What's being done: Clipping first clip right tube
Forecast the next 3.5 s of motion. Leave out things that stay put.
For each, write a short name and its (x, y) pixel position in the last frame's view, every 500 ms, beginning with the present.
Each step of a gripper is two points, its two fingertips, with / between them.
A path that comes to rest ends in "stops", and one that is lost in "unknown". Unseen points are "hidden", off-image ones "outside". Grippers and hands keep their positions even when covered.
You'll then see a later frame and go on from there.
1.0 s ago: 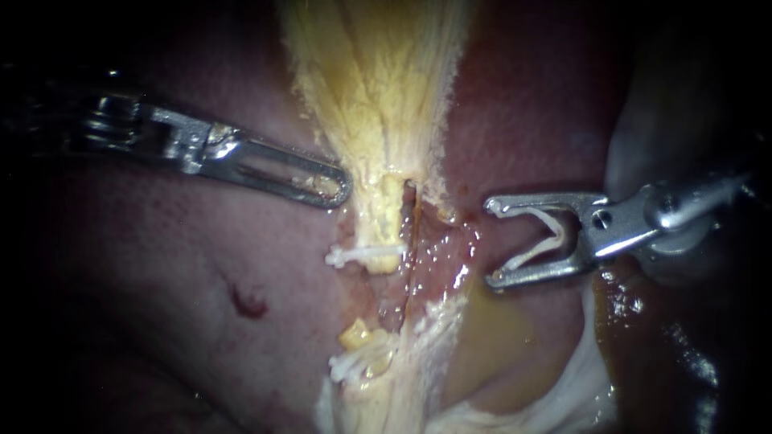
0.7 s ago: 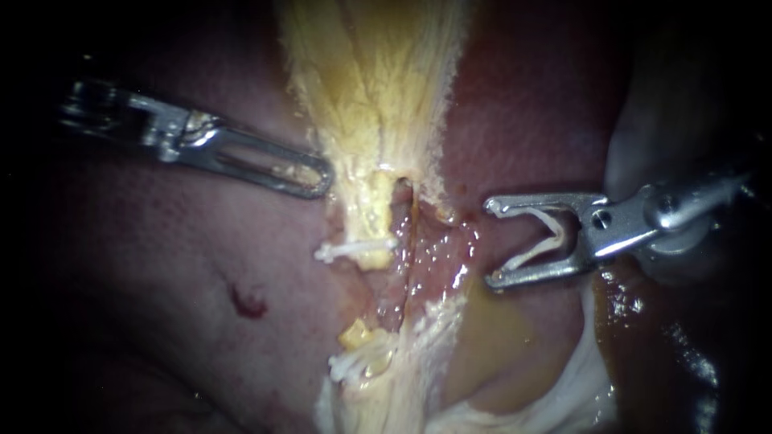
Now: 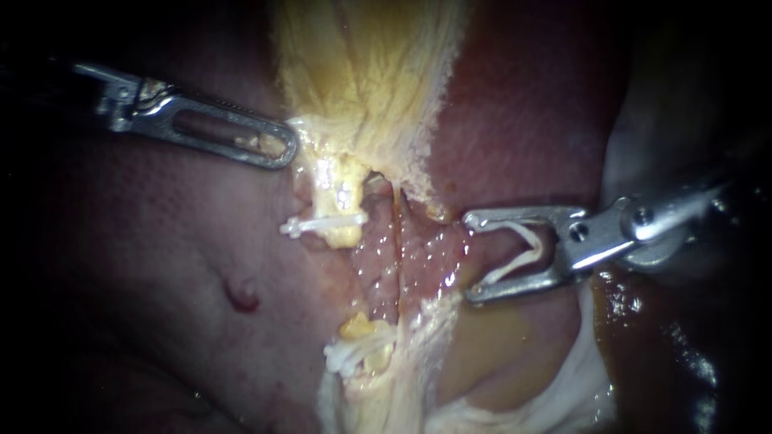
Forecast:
white surgical clip: (515, 251) (466, 289) (437, 287) (417, 297) (403, 310) (407, 330) stops
right gripper: (466, 219)/(466, 298) (425, 264)/(421, 332) (397, 265)/(393, 327) (377, 275)/(375, 339) (362, 289)/(363, 356) (360, 315)/(373, 380) (358, 323)/(375, 384) (364, 334)/(369, 359)

